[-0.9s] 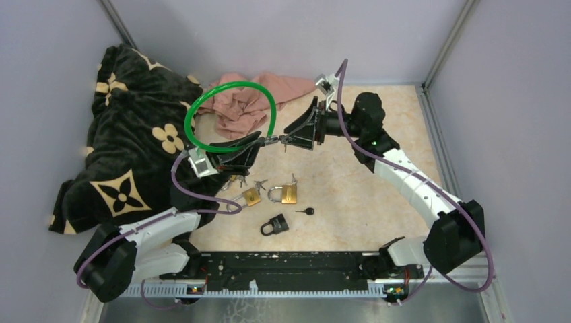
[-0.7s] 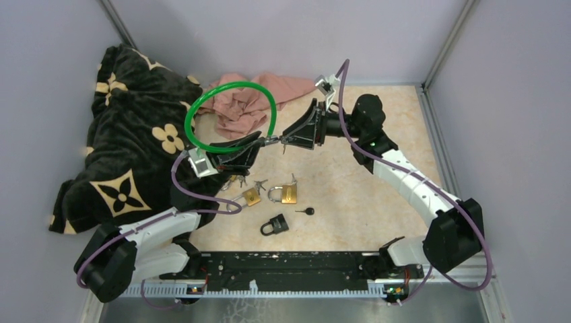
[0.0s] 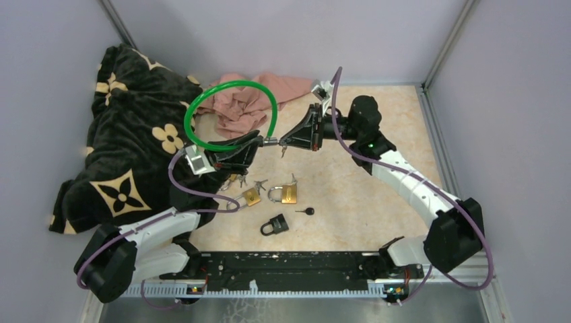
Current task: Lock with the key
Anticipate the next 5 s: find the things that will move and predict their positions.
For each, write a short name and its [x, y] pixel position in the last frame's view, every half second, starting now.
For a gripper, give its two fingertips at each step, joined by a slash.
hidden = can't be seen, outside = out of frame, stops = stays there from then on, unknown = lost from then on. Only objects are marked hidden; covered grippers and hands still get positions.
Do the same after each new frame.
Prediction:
green cable lock: [231, 116] [230, 123] [245, 141] [244, 139] [240, 139] [244, 128] [256, 123] [261, 130] [264, 132] [290, 136] [316, 149]
small silver keys: [284, 147] [283, 150] [281, 152] [280, 151] [299, 146] [324, 151] [331, 162] [332, 172] [332, 178] stops
robot's left gripper: [258, 130]/[260, 133] [256, 129]/[258, 132] [258, 130]/[260, 133] [258, 130]/[260, 133] [257, 129]/[259, 132] [246, 125]/[248, 127] [252, 145]/[254, 146] [257, 148]/[259, 148] [259, 149]/[261, 150] [255, 148]/[269, 156] [250, 149]/[266, 157]
robot's right gripper: [279, 141]/[279, 141] [278, 141]/[279, 140] [275, 159]/[279, 134] [277, 157]/[279, 140] [277, 145]/[278, 144] [323, 145]/[323, 144] [329, 160]/[330, 160] [323, 165]/[343, 165] [282, 146]/[297, 127] [294, 128]/[295, 127] [350, 158]/[351, 159]

